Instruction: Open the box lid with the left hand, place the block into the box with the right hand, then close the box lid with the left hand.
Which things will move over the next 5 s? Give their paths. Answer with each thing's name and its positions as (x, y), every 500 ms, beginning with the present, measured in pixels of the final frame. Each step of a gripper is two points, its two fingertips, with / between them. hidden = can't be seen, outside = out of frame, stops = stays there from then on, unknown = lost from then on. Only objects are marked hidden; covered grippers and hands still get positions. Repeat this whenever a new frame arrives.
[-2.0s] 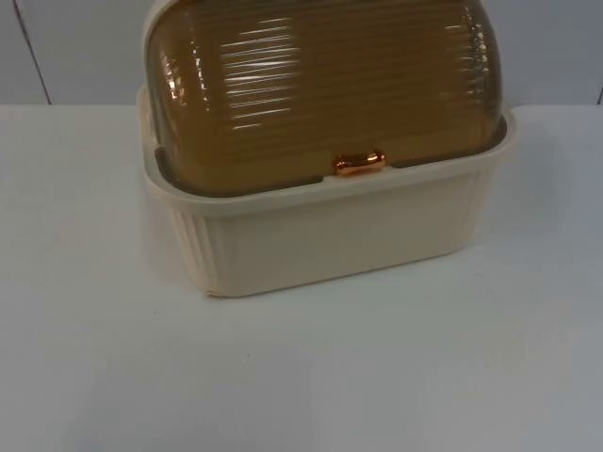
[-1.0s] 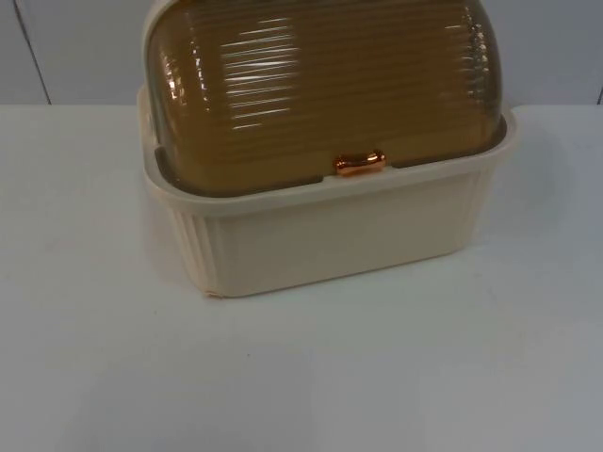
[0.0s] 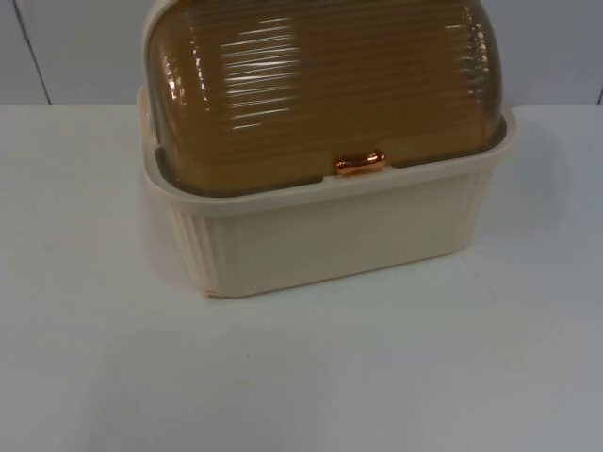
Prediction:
robot's left gripper: outside outside outside outside (201, 34)/(291, 106) outside/(359, 98) (385, 64)/(382, 198) (371, 110)/(371, 226) (379, 142)/(381, 182) (372, 184)/(372, 185) (394, 159)/(394, 160)

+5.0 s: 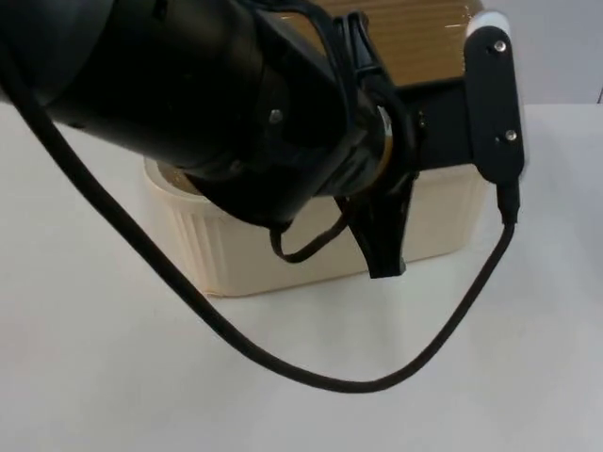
amber ribbed box lid: (324, 87) (324, 87) (324, 86) (324, 81) (323, 67) (321, 43) (317, 19) stops
robot's left gripper: (394, 159)/(394, 160) (399, 172)/(399, 173) (375, 184)/(375, 184) (365, 181)/(365, 181) (342, 164)/(342, 164) (342, 89)/(342, 89) (289, 30)/(289, 30) (360, 111)/(361, 111) outside outside outside

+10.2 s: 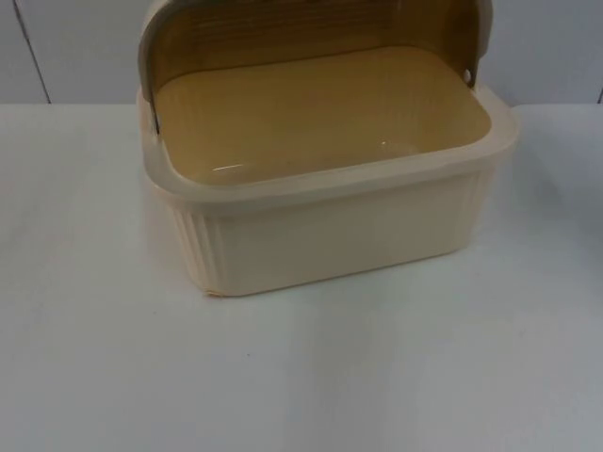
red block: hidden hidden hidden (496, 56) (460, 91) (424, 127) (396, 149) (381, 152) (372, 153) stops
robot's right gripper: outside outside outside (466, 70)/(510, 57) (399, 91)/(437, 77) (394, 117)/(430, 102) (386, 139)/(454, 109) (418, 51)/(497, 22) outside outside outside

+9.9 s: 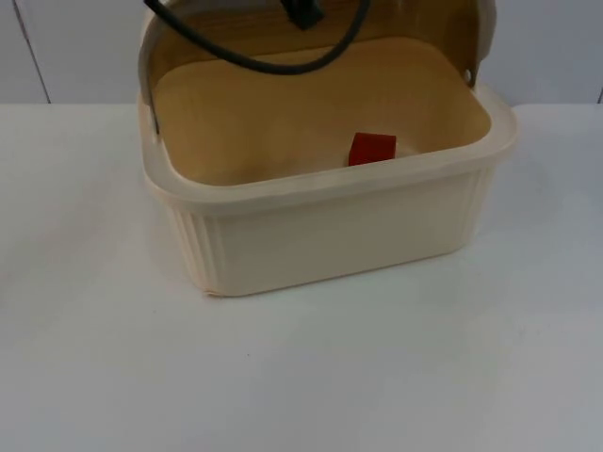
amber ribbed box lid: (318, 19) (321, 13) (324, 86) stops
robot's left gripper: outside (344, 11)/(344, 11) (349, 127)/(349, 127) outside outside outside outside outside outside outside outside

